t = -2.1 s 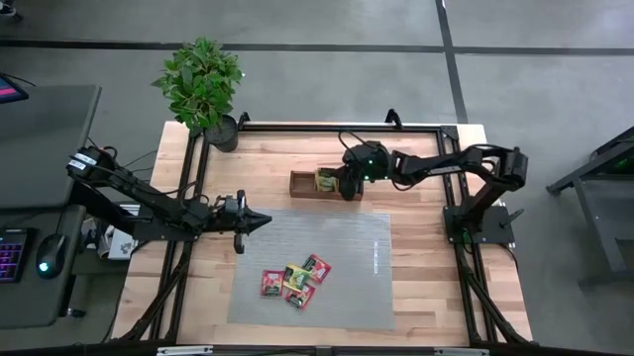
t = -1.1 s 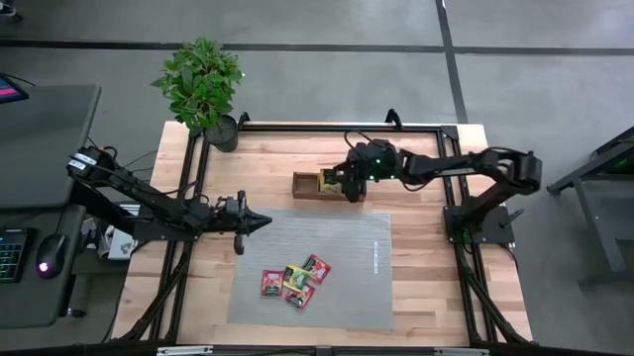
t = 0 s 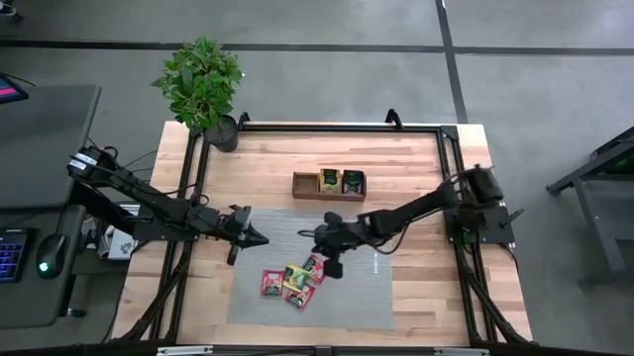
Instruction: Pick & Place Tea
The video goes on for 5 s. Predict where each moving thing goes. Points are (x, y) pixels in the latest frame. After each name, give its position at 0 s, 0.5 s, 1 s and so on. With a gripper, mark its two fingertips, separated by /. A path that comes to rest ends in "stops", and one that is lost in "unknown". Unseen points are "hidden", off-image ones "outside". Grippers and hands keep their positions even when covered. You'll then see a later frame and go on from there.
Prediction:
robot's left gripper: (269, 243)/(269, 243) (271, 261)/(271, 261) (291, 281)/(291, 281) (288, 279)/(288, 279) (285, 277)/(285, 277) stops
robot's right gripper: (312, 250)/(312, 250) (313, 261)/(313, 261) (315, 270)/(316, 270) (312, 279)/(319, 276) (305, 276)/(313, 276) (294, 277)/(304, 277) (299, 277)/(310, 277) (297, 275)/(308, 275) (298, 274)/(305, 275) stops

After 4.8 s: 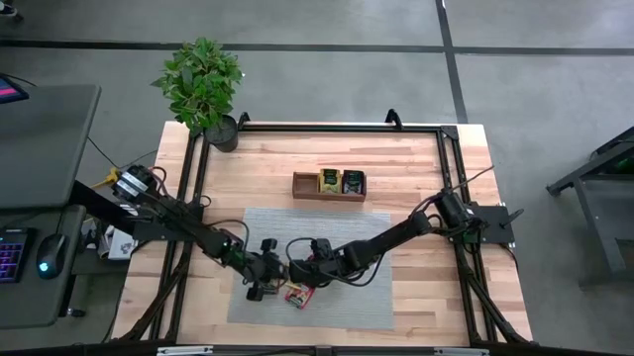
yellow tea packet: (295, 277) (292, 274) (291, 263) (311, 220) (337, 197) (323, 176) (328, 163) (331, 159) (324, 163) (317, 158) (313, 152)
robot's left gripper: (282, 278)/(282, 278) (280, 270)/(280, 270) (272, 249)/(272, 249) (279, 234)/(279, 234) (284, 198)/(284, 198) (296, 200)/(296, 200) (287, 168)/(287, 168) (298, 156)/(298, 157) (311, 139)/(305, 163) (309, 133)/(304, 157) (316, 147)/(315, 156)
robot's right gripper: (302, 272)/(302, 272) (303, 272)/(303, 272) (300, 264)/(300, 264) (321, 225)/(321, 225) (355, 201)/(355, 201) (326, 191)/(326, 190) (344, 172)/(344, 172) (350, 163)/(350, 163) (344, 165)/(344, 165) (331, 162)/(331, 162) (333, 153)/(333, 153)

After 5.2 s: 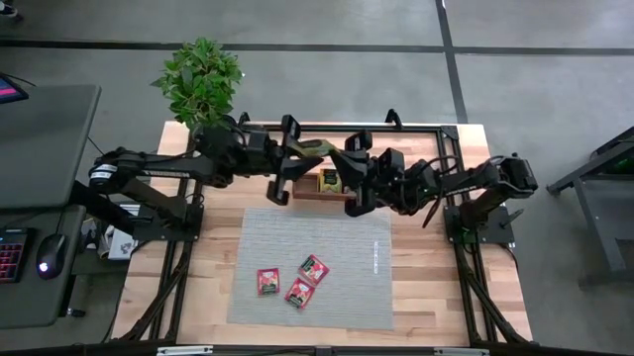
yellow tea packet: (313, 148) (313, 148) (316, 146) (323, 151) (332, 161) (330, 161) (327, 166) (328, 171) (328, 176) (329, 180) (330, 182)
robot's left gripper: (322, 151)/(322, 157) (324, 150)/(324, 150) (326, 150)/(326, 150) (330, 149)/(330, 149) (335, 166)/(335, 166) (331, 165)/(331, 165) (328, 169)/(328, 169) (327, 167)/(327, 171) (301, 168)/(300, 182) (295, 180)/(296, 194) (300, 190)/(301, 204)
robot's right gripper: (333, 150)/(333, 150) (332, 153)/(332, 152) (337, 144)/(337, 144) (353, 160)/(353, 153) (359, 165)/(358, 149) (329, 165)/(329, 151) (325, 164)/(326, 153) (327, 154)/(327, 154) (334, 160)/(334, 160) (327, 178)/(327, 178) (327, 179)/(327, 179)

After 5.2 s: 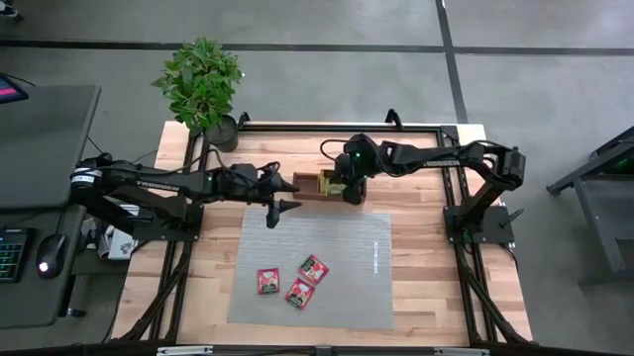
robot's right gripper: (331, 181)/(331, 181) (331, 179)/(331, 176) (326, 176)/(327, 171) (328, 180)/(329, 174) (328, 182)/(329, 177) (327, 179)/(327, 179) (325, 174)/(325, 174) (329, 176)/(329, 176) (330, 178)/(332, 175) (327, 177)/(333, 167) (334, 171)/(338, 161)

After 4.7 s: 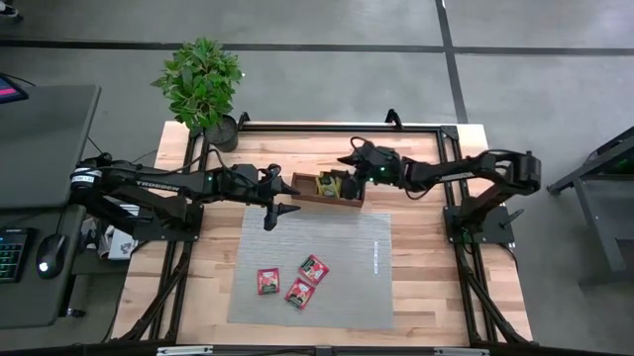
robot's left gripper: (301, 194)/(301, 208) (300, 194)/(300, 208) (300, 200)/(298, 214) (292, 214)/(290, 227) (284, 242)/(280, 255) (290, 250)/(286, 262) (301, 255)/(300, 266) (303, 255)/(304, 266) (300, 258)/(303, 266) (299, 260)/(303, 267) (306, 265)/(308, 269)
robot's right gripper: (330, 171)/(336, 161) (335, 177)/(339, 167) (334, 199)/(336, 190) (330, 223)/(331, 215) (324, 251)/(324, 251) (323, 269)/(323, 269) (324, 271)/(324, 271) (325, 273)/(325, 273) (324, 271)/(324, 271) stops

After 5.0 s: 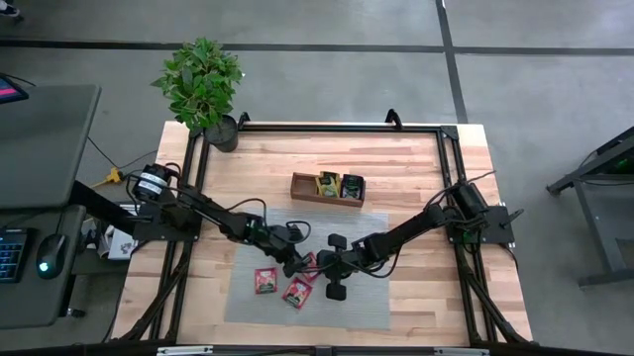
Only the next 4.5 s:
red tea packet: (311, 266) (312, 266) (313, 257) (307, 216) (306, 191) (307, 179) stops
robot's left gripper: (306, 265)/(308, 269) (306, 266)/(306, 266) (312, 260)/(312, 260) (301, 211)/(301, 211) (296, 175)/(296, 175) (303, 174)/(303, 174) (304, 178)/(304, 178) (304, 173)/(302, 180) (290, 160)/(289, 166) (272, 188)/(272, 188)
robot's right gripper: (320, 268)/(320, 268) (320, 269)/(320, 269) (323, 253)/(323, 253) (344, 231)/(344, 231) (343, 222)/(343, 222) (343, 215)/(343, 215) (343, 214)/(343, 214) (343, 213)/(343, 213) (342, 213)/(343, 213) (322, 238)/(322, 238)

